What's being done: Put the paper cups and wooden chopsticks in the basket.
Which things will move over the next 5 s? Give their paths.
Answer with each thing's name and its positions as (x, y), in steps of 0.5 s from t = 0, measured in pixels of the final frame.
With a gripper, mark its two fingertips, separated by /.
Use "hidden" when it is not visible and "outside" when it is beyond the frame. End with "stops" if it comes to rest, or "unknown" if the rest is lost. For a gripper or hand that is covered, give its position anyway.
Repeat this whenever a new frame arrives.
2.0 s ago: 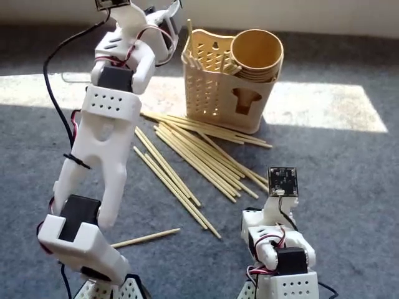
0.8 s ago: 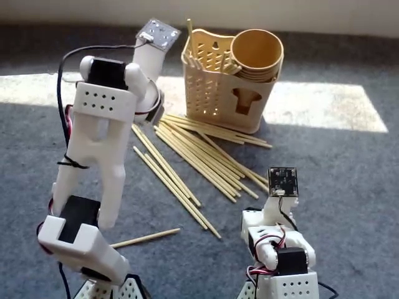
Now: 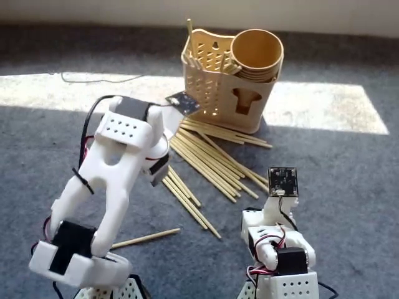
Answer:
wooden chopstick: (132, 241) (132, 241) (132, 241) (132, 241) (133, 223) (136, 177) (139, 132) (147, 70) (162, 11) (182, 43) (195, 65)
left gripper: (136, 174)/(148, 185) (142, 202)/(151, 214) (146, 223)/(152, 236) (147, 232)/(151, 242) (147, 215)/(150, 220) (146, 166)/(149, 170) (144, 117)/(149, 120) outside outside (152, 0)/(167, 0) (151, 10)/(171, 10)

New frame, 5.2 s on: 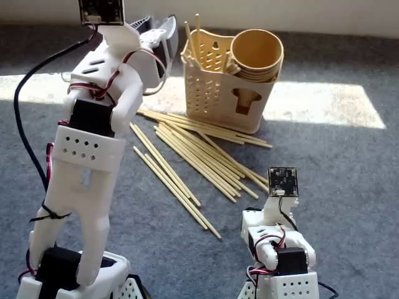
left gripper: (150, 17)/(173, 16) (108, 47)/(128, 46) (76, 97)/(92, 96) (72, 149)/(84, 147) (75, 170)/(85, 168) (78, 184)/(87, 182) (80, 192)/(89, 191) stops
right gripper: (253, 212)/(261, 212) (253, 212)/(261, 212) (253, 212)/(261, 212) (253, 212)/(261, 212) (259, 202)/(266, 202) (267, 191)/(274, 190) (257, 180)/(264, 179) (222, 171)/(230, 167) (191, 164)/(201, 157) (181, 162)/(193, 154) (182, 164)/(192, 157)

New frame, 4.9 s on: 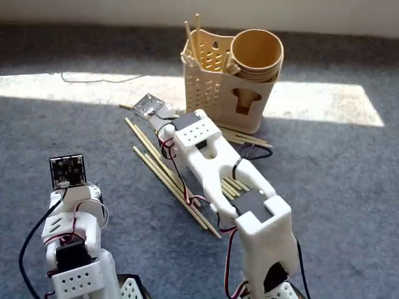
wooden chopstick: (196, 167) (194, 167) (192, 167) (191, 167) (191, 135) (193, 74) (223, 7) hidden hidden hidden hidden
right gripper: (182, 164)/(193, 157) (183, 164)/(192, 158) (184, 164)/(191, 159) (185, 163)/(190, 160) (186, 128)/(191, 125) (189, 70)/(196, 68) (218, 1)/(226, 1) (217, 5)/(229, 4) (216, 9)/(232, 7) (219, 11)/(237, 7) (221, 39)/(240, 33)

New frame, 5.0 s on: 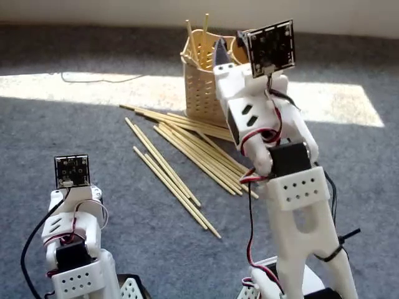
wooden chopstick: (158, 158) (158, 158) (158, 158) (158, 159) (159, 160) (163, 165) (169, 172) (171, 165) (168, 139) (166, 114) (174, 77)
wooden chopstick: (167, 165) (167, 165) (167, 165) (167, 166) (167, 168) (170, 173) (176, 179) (178, 174) (177, 152) (175, 129) (181, 95)
right gripper: (221, 39)/(240, 33) (174, 119)/(190, 111) (160, 165)/(173, 156) (164, 176)/(177, 167) (165, 178)/(178, 169) (169, 179)/(179, 172) (173, 180)/(179, 175) (174, 174)/(180, 169) (175, 154)/(182, 150) (176, 135)/(183, 131) (180, 100)/(188, 96)

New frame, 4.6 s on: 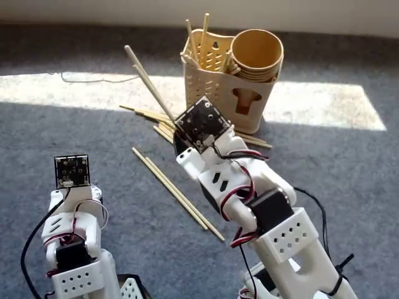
wooden chopstick: (219, 82) (219, 82) hidden (219, 82) (217, 79) (215, 77) stops
wooden chopstick: (166, 108) (176, 69) (194, 40) (210, 23) (219, 22) (218, 32) (212, 44) (205, 56) (203, 61) stops
wooden chopstick: (175, 125) (183, 88) (199, 59) (214, 42) (221, 39) (220, 44) (214, 51) (208, 58) (206, 60) stops
right gripper: (176, 131)/(183, 127) (181, 92)/(189, 89) (195, 58)/(203, 56) (208, 33)/(217, 32) (215, 25)/(224, 25) (219, 27)/(227, 27) (221, 30)/(228, 28) (224, 32)/(228, 30) (217, 43)/(221, 42) (208, 74)/(212, 72) (168, 133)/(175, 129)

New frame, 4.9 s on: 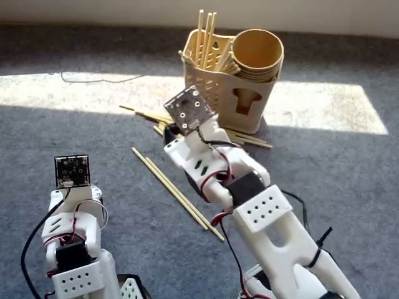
wooden chopstick: (170, 188) (170, 188) (170, 188) (170, 181) (170, 170) (171, 158) (171, 137) (179, 95) (186, 52) (204, 24) (220, 4)
wooden chopstick: (185, 199) (185, 199) (185, 199) (185, 193) (185, 183) (185, 174) (185, 156) (189, 114) (192, 72) (208, 42) (221, 18)
right gripper: (168, 127)/(175, 124) (167, 155)/(176, 149) (167, 182)/(178, 174) (167, 185)/(178, 178) (167, 173)/(176, 167) (168, 160)/(175, 156) (168, 139)/(176, 136) (176, 98)/(184, 96) (183, 57)/(191, 55) (201, 25)/(209, 24) (215, 3)/(224, 3)

